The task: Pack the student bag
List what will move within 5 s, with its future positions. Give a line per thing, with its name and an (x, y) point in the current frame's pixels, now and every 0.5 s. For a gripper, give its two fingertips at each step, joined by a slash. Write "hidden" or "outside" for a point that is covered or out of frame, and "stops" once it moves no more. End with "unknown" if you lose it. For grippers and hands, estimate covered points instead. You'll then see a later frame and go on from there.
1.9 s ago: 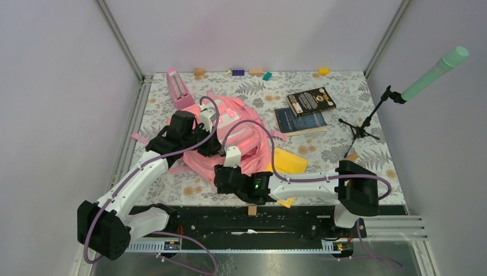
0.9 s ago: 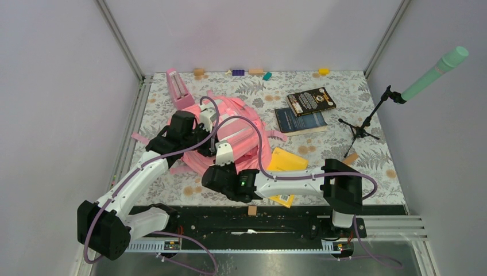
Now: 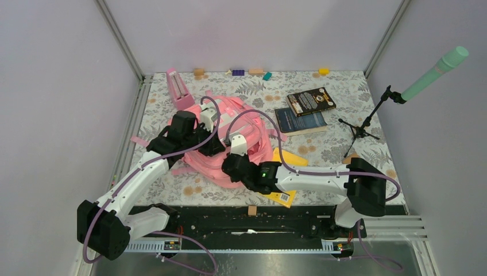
robot's left gripper: (224, 148)/(225, 148) (224, 147)/(225, 148) (225, 145)/(226, 146) (226, 146)/(227, 146) (225, 149)/(237, 162) (235, 161)/(243, 176) (236, 163)/(243, 173) (239, 167)/(240, 167) stops
robot's right gripper: (232, 166)/(232, 166) (237, 163)/(237, 163) (242, 158)/(242, 158) (246, 158)/(246, 158) (253, 161)/(253, 161) (248, 164)/(248, 164) (248, 166)/(248, 166) (248, 167)/(248, 167) (255, 163)/(255, 163) (265, 153)/(265, 153) (271, 147)/(271, 147)

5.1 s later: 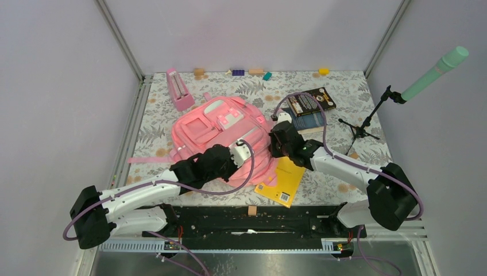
pink backpack: (224, 140) (226, 141) (226, 143) (226, 143) (226, 144) (226, 144) (225, 144) (222, 146) (218, 147) (211, 150) (209, 150)
robot's left gripper: (236, 164)/(238, 166) (242, 141)/(255, 157) (248, 140)/(259, 154) (244, 141)/(255, 154) (253, 150)/(253, 151) (252, 150)/(253, 150) (252, 148)/(253, 149) (247, 148)/(247, 149) (243, 151)/(243, 151) (232, 153)/(233, 154) (229, 148)/(236, 160)
robot's right gripper: (271, 148)/(271, 148) (270, 154)/(270, 154) (265, 161)/(265, 161) (265, 161)/(265, 161) (267, 159)/(267, 159) (271, 156)/(271, 156) (274, 149)/(274, 149) (269, 143)/(269, 143) (264, 146)/(264, 146) (253, 142)/(253, 142) (253, 142)/(253, 142)

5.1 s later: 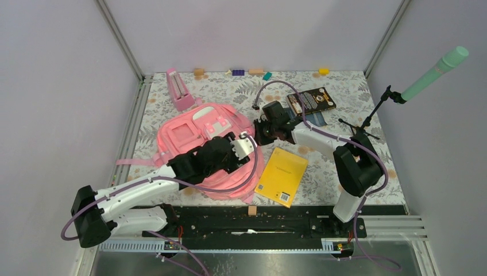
pink backpack: (210, 150) (213, 150) (214, 150) (212, 151) (205, 152) (201, 154) (199, 155) (191, 157) (186, 157) stops
robot's left gripper: (232, 145)/(241, 158) (246, 157)/(253, 166) (245, 158)/(253, 166) (245, 160)/(245, 161) (231, 163)/(232, 163) (226, 165)/(227, 166) (224, 166)/(224, 166) (210, 160)/(210, 161) (196, 154)/(197, 155) (192, 149)/(193, 150) (192, 149)/(192, 150)
robot's right gripper: (255, 143)/(255, 143) (256, 143)/(256, 143) (257, 143)/(257, 143) (257, 142)/(257, 142) (244, 139)/(244, 139) (236, 134)/(236, 134) (233, 134)/(237, 133) (247, 120)/(258, 115) (243, 149)/(248, 141) (234, 146)/(238, 138) (229, 139)/(232, 129)

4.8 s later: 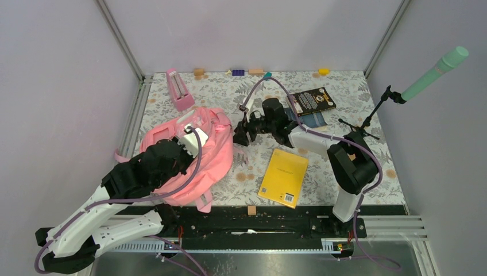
pink backpack: (186, 156) (186, 156) (191, 157) (196, 157) (201, 156) (204, 153) (208, 151) (208, 147) (215, 143) (219, 141) (219, 141)
robot's left gripper: (192, 149)/(192, 150) (191, 149)/(192, 150) (195, 148)/(196, 149) (209, 147)/(209, 148) (216, 145)/(217, 146) (226, 144)/(227, 145) (233, 145)/(234, 145) (237, 145)/(238, 146) (244, 141)/(245, 141) (248, 137)/(249, 138) (250, 141)/(255, 143)
robot's right gripper: (230, 141)/(234, 132) (229, 134)/(229, 133) (237, 138)/(237, 138) (246, 145)/(247, 145) (249, 150)/(250, 150) (253, 155)/(253, 155) (252, 165)/(252, 165) (250, 169)/(250, 169) (256, 167)/(256, 166) (260, 164)/(260, 163) (257, 171)/(257, 170)

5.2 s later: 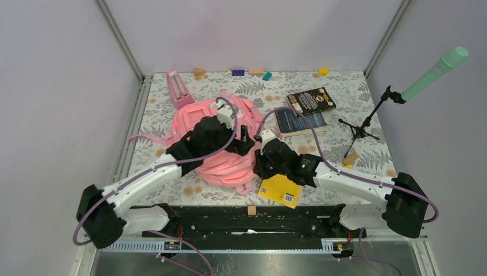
pink backpack: (218, 141) (220, 139) (222, 137) (225, 136) (228, 137) (230, 139) (233, 139) (236, 139) stops
robot's left gripper: (236, 134)/(254, 142) (213, 153)/(232, 165) (217, 164)/(234, 178) (229, 168)/(230, 169) (234, 170)/(234, 171) (230, 173)/(230, 173) (228, 164)/(228, 164) (226, 163)/(226, 164) (220, 162)/(220, 163) (226, 151)/(242, 164) (232, 160)/(245, 179)
robot's right gripper: (254, 170)/(255, 170) (264, 164)/(265, 164) (269, 154)/(269, 154) (271, 154)/(271, 154) (273, 163)/(273, 163) (267, 171)/(267, 171) (273, 173)/(274, 173) (264, 177)/(264, 177) (256, 182)/(257, 182) (262, 181)/(262, 180) (271, 174)/(271, 174)

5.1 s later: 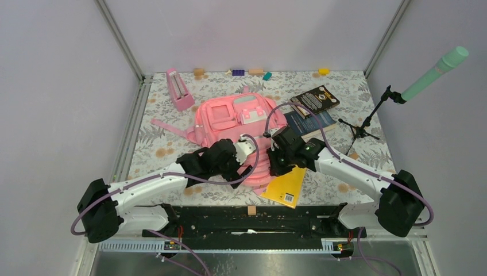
pink backpack: (240, 139) (240, 138) (240, 139) (239, 141) (240, 143) (239, 143) (239, 143) (235, 141) (232, 140) stops
robot's left gripper: (230, 159)/(244, 178) (243, 168)/(244, 169) (245, 170)/(245, 171) (235, 172)/(237, 173) (231, 160)/(246, 174) (263, 152)/(279, 170) (266, 152)/(279, 171) (265, 153)/(271, 158) (260, 153)/(261, 153) (256, 155)/(257, 156) (253, 157)/(253, 157)
robot's right gripper: (272, 173)/(272, 173) (273, 173)/(273, 173) (271, 173)/(271, 173) (258, 175)/(264, 172) (275, 167)/(290, 164) (291, 159)/(308, 162) (295, 163)/(312, 168) (290, 164)/(305, 168) (277, 151)/(288, 158) (262, 141)/(271, 149) (256, 146)/(257, 147)

